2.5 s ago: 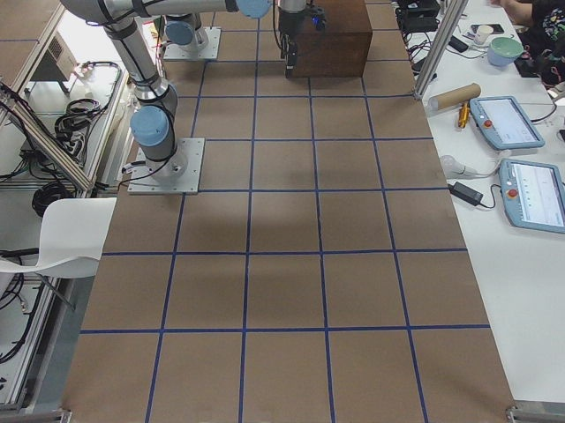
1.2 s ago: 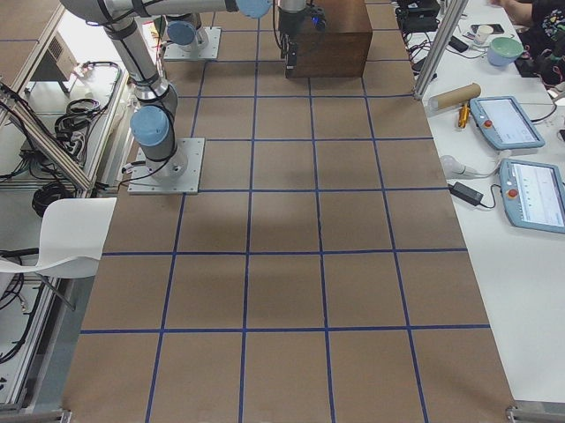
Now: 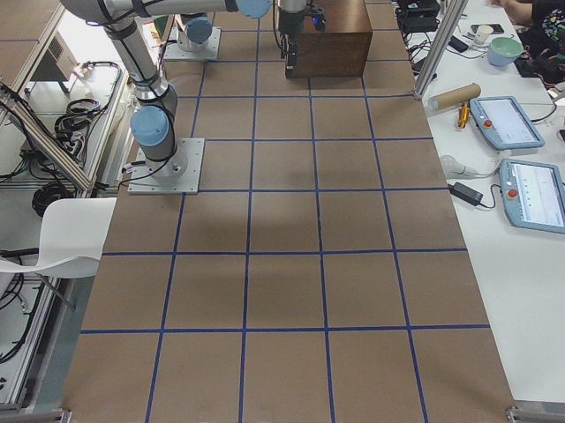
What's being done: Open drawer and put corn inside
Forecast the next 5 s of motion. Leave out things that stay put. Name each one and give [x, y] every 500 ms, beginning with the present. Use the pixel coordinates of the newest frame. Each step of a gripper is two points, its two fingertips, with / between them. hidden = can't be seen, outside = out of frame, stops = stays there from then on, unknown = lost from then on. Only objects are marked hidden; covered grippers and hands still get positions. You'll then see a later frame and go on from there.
robot's left gripper: outside outside outside outside [314, 3]/[315, 3] [314, 9]/[315, 8] [314, 12]/[315, 12] stops

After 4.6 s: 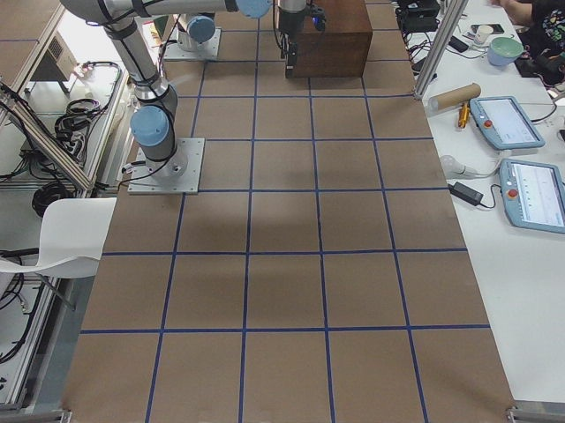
robot's left gripper: [312, 16]/[314, 16] [311, 13]/[313, 13] [309, 10]/[312, 10] [308, 7]/[311, 7] [307, 6]/[310, 6] [306, 4]/[309, 4] outside/[309, 0] outside outside outside outside

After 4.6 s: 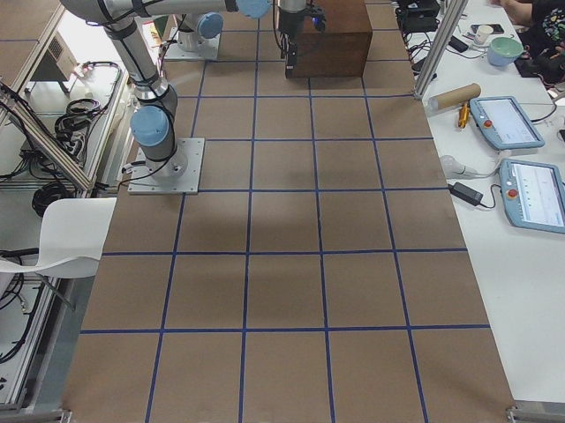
robot's left gripper: outside outside outside/[302, 1] outside/[302, 6] [300, 2]/[302, 9] [300, 3]/[302, 10] [301, 6]/[302, 9] [302, 7]/[302, 7] [302, 7]/[302, 7] outside outside

